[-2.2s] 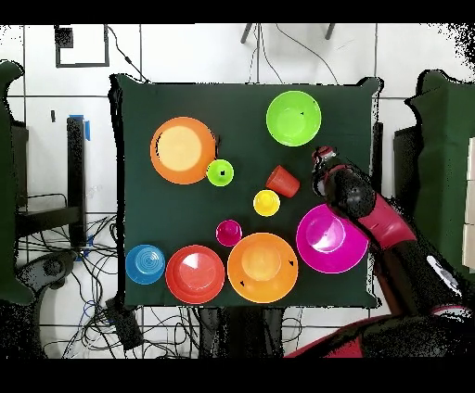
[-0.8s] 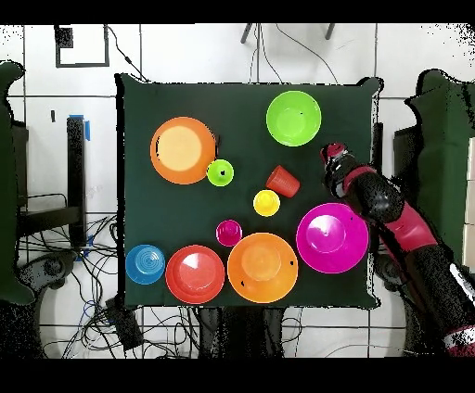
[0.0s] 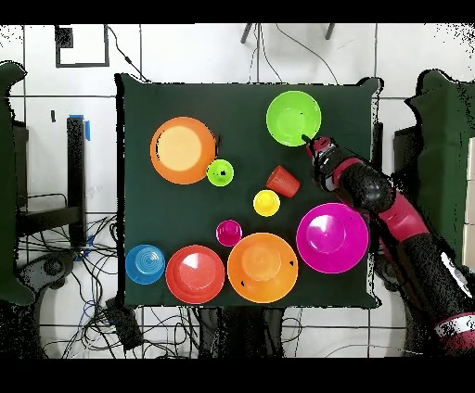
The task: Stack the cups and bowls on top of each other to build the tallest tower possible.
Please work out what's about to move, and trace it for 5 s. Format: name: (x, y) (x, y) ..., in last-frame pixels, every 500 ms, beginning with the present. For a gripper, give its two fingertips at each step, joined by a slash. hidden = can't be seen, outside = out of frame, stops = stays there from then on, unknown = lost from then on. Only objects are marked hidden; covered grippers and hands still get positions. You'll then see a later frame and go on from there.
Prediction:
green bowl: (294, 119) (292, 115) (291, 112) (291, 113) (291, 113) (294, 122) (302, 130) (307, 133) (309, 136) (311, 141) (312, 139)
gripper: (308, 137)/(313, 147) (300, 129)/(306, 139) (297, 125)/(304, 135) (306, 126)/(311, 132) (310, 131)/(310, 131) (311, 140)/(311, 140) (319, 147)/(319, 147) (324, 151)/(324, 151) (324, 154)/(324, 154) (327, 158)/(327, 158) (332, 156)/(332, 156)

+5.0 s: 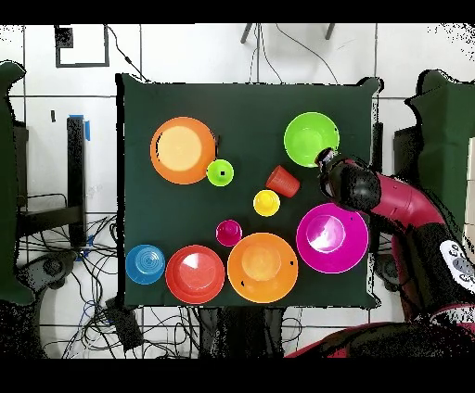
green bowl: (312, 139) (310, 137) (306, 134) (302, 129) (302, 130) (302, 129) (302, 129) (302, 129) (307, 129) (310, 127) (310, 126)
gripper: (332, 156)/(332, 156) (330, 154)/(330, 154) (328, 150)/(328, 150) (324, 145)/(324, 145) (323, 141)/(323, 141) (323, 138)/(323, 138) (323, 138)/(323, 138) (317, 138)/(327, 145) (313, 142)/(323, 149) (320, 141)/(320, 141) (319, 142)/(319, 142)

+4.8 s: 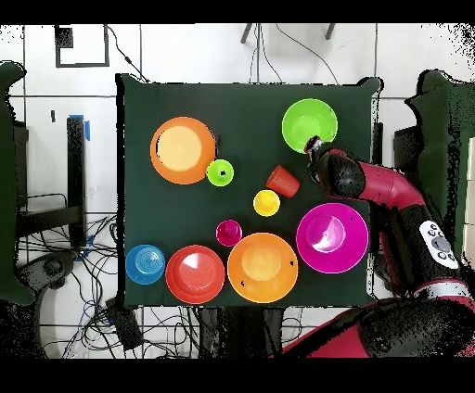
gripper: (319, 142)/(319, 142) (319, 142)/(319, 142) (322, 142)/(322, 142) (327, 141)/(327, 141) (328, 139)/(328, 139) (325, 139)/(325, 139) (324, 141)/(324, 141) (316, 138)/(316, 138) (311, 134)/(311, 134) (312, 131)/(312, 131) (320, 131)/(320, 131)

